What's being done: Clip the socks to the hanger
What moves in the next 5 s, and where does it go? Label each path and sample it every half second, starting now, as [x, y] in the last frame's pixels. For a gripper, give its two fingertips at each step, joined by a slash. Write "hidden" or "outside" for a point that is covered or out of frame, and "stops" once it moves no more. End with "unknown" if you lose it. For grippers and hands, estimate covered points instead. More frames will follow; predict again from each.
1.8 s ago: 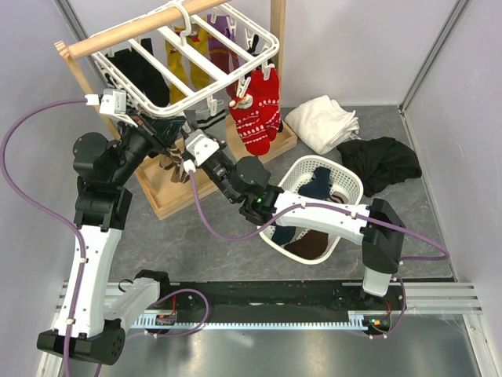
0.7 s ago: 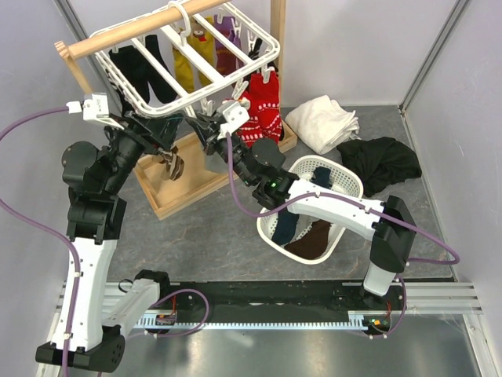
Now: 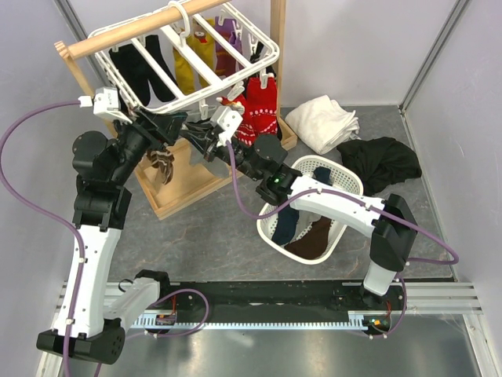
navy sock: [300, 203] [300, 203] [300, 203] [300, 203] [300, 203] [299, 204] [296, 207] [295, 209] stops
robot's right gripper: [182, 126]/[182, 126] [185, 125]/[185, 125] [184, 126]/[184, 126] [183, 125]/[183, 125] [185, 142]/[195, 125] [233, 144]/[253, 126] [298, 183]/[320, 177] [320, 183]/[338, 185] [301, 185]/[316, 185] [301, 177]/[313, 175] [317, 180]/[327, 181]

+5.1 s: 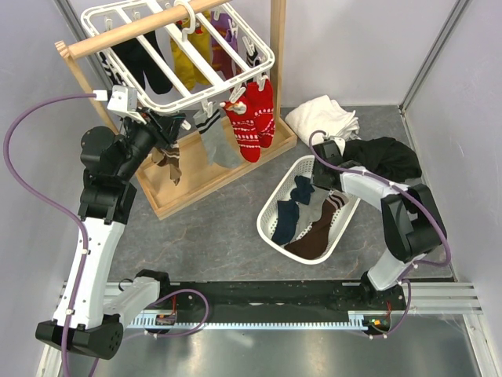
grey sock with black stripes: [311, 207] [311, 207] [321, 194] [321, 178] [273, 173] [240, 171] [224, 165] [210, 161] [208, 161] [205, 161] [203, 159]
navy sock: [291, 210] [292, 207] [298, 205] stops
robot's right gripper: [317, 180]/[327, 182] [320, 182]/[324, 182] [327, 172]/[327, 172] [327, 150]/[327, 150] [269, 143]/[269, 143] [215, 150]/[215, 150] [197, 141]/[197, 141] [193, 137]/[193, 137] [192, 136]/[192, 136] [188, 139]/[188, 139] [187, 131]/[187, 131]

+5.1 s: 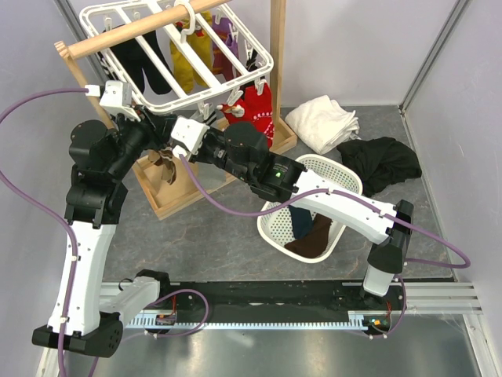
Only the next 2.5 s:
white clip hanger: [177, 51] [191, 54] stops
grey sock with black stripes: [202, 159] [195, 159] [178, 152] [168, 151] [162, 146] [160, 144]
robot's left gripper: [169, 115]/[175, 115] [158, 116]/[179, 118] [120, 131]/[151, 134] [77, 210]/[108, 203] [83, 217]/[117, 209] [94, 219]/[128, 212]
robot's right gripper: [187, 129]/[187, 129] [182, 130]/[183, 127] [188, 137]/[205, 111] [279, 154]/[312, 139] [347, 176]/[381, 179] [342, 188]/[375, 191]

